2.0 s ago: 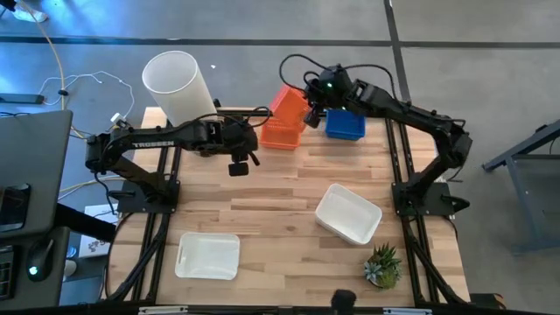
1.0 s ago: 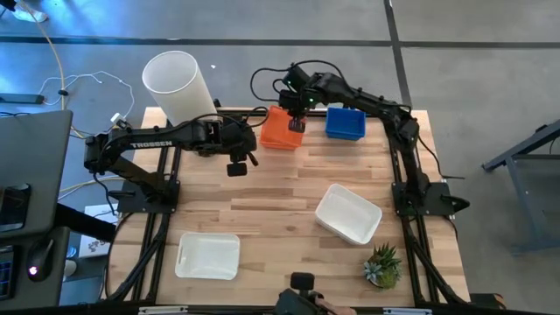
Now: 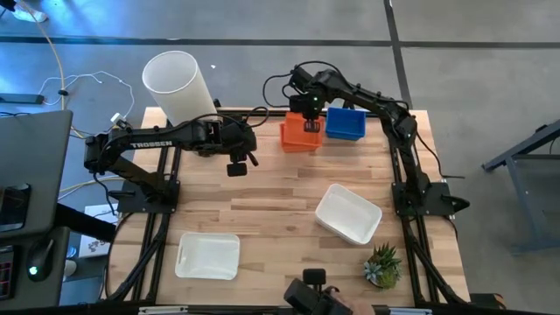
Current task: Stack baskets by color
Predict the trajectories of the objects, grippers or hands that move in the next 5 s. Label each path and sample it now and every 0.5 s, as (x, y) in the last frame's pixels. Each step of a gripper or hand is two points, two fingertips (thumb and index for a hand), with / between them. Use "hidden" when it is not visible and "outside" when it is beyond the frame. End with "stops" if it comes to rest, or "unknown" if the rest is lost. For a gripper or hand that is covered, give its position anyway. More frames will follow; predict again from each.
operator's hand: (337, 305)/(332, 291) (335, 304)/(330, 290) (333, 303)/(328, 289) (332, 301)/(326, 287) (333, 300)/(327, 285) (333, 300)/(327, 286) (330, 300)/(324, 288) (328, 299)/(321, 287) (330, 297)/(324, 283) (351, 296)/(344, 280) (377, 303)/(369, 288)
robot's right gripper: (305, 118)/(305, 118) (304, 121)/(304, 121) (305, 122)/(304, 118) (304, 122)/(303, 118) (303, 118)/(303, 118) (304, 115)/(304, 115) (305, 121)/(305, 121) (305, 126)/(305, 126) (307, 124)/(306, 121) (318, 120)/(317, 115) (333, 122)/(334, 118)

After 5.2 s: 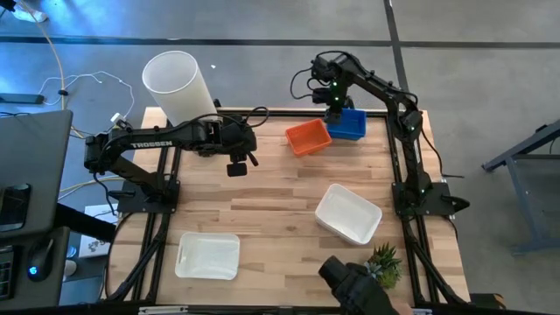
stack of blue baskets: (346, 123) (346, 123) (346, 123) (348, 124) (352, 125) (358, 127) stops
robot's right gripper: (333, 122)/(334, 117) (346, 127)/(348, 122) (352, 136)/(353, 131) (358, 140)/(359, 134) (365, 140)/(366, 135) (374, 140)/(376, 137) (375, 140)/(376, 138) (361, 134)/(362, 132) (326, 125)/(327, 122) (308, 121)/(308, 118) (302, 135)/(303, 132)

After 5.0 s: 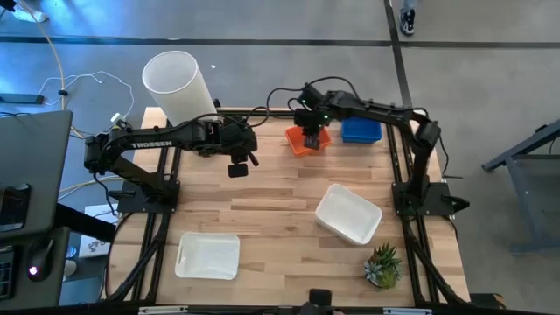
orange basket: (308, 137) (308, 137) (308, 134) (308, 131) (308, 130) (308, 130) stops
orange basket: (308, 139) (308, 139) (308, 136) (308, 133) (308, 132) (308, 131) stops
robot's left gripper: (248, 144)/(249, 151) (248, 144)/(249, 151) (248, 144)/(249, 151) (248, 144)/(249, 151) (248, 143)/(249, 151) (248, 144)/(249, 151) (248, 144)/(249, 151) (247, 145)/(248, 152) (244, 166)/(243, 174) (233, 197)/(232, 205) (224, 221)/(222, 229)
robot's right gripper: (302, 134)/(303, 131) (297, 139)/(298, 136) (297, 128)/(298, 125) (301, 125)/(302, 122) (306, 135)/(307, 132) (309, 149)/(310, 146) (317, 143)/(318, 141) (316, 148)/(317, 145) (316, 158)/(317, 155) (318, 161)/(318, 158) (331, 158)/(332, 155)

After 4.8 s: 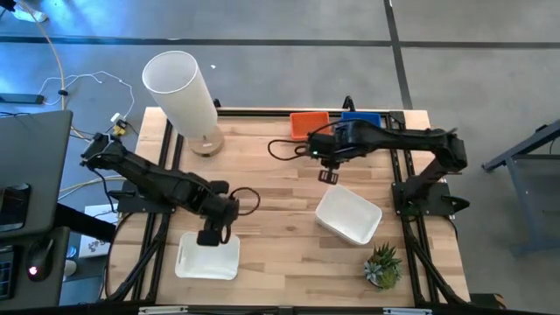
white basket: (207, 255) (207, 255) (207, 255) (207, 255) (207, 255) (209, 256) (225, 258) (238, 250) (249, 239) (253, 228) (251, 224)
robot's left gripper: (227, 215)/(225, 223) (222, 222)/(220, 234) (212, 231)/(210, 244) (198, 228)/(198, 240) (193, 227)/(193, 239) (196, 235)/(196, 235) (210, 239)/(210, 239) (224, 235)/(224, 235) (238, 224)/(238, 224) (234, 206)/(234, 206) (231, 206)/(231, 206)
robot's right gripper: (325, 158)/(326, 155) (338, 160)/(339, 156) (340, 160)/(341, 157) (340, 160)/(341, 157) (340, 160)/(341, 157) (338, 164)/(340, 160) (325, 176)/(327, 172) (313, 182)/(314, 177) (299, 183)/(300, 171) (288, 183)/(289, 172) (279, 199)/(279, 188)

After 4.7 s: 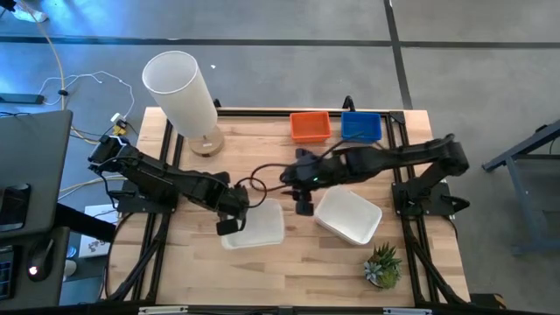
white basket: (252, 224) (250, 225) (250, 225) (250, 226) (256, 231) (262, 230) (274, 228) (287, 220) (307, 207) (326, 193) (343, 184)
robot's left gripper: (234, 206)/(234, 206) (231, 206)/(231, 206) (232, 205)/(232, 205) (234, 204)/(234, 204) (240, 211)/(240, 211) (247, 211)/(247, 211) (247, 208)/(247, 215) stops
robot's right gripper: (284, 191)/(284, 180) (274, 201)/(274, 191) (266, 211)/(266, 202) (270, 212)/(270, 203) (274, 210)/(276, 202) (277, 213)/(277, 213) (286, 210)/(286, 210) (300, 202)/(300, 202) (321, 182)/(321, 182) (352, 163)/(352, 163) (363, 177)/(363, 177)

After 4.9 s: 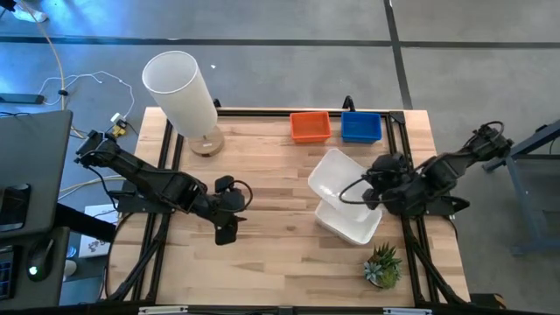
white basket: (342, 182) (346, 191) (349, 199) (351, 205) (352, 208) (351, 210) (352, 210) (352, 210) (358, 202) (363, 188) (366, 180)
white basket: (348, 214) (348, 214) (348, 214) (348, 214) (350, 214) (350, 214) (351, 214) (351, 213) (357, 205) (362, 191) (365, 183)
robot's right gripper: (362, 174)/(362, 174) (366, 191)/(366, 191) (366, 195)/(366, 195) (372, 197)/(372, 197) (371, 200)/(371, 200) (368, 200)/(372, 195) (355, 205)/(358, 200) (355, 217)/(358, 212) (363, 198)/(366, 194) (365, 178)/(368, 173) (366, 164)/(370, 160)

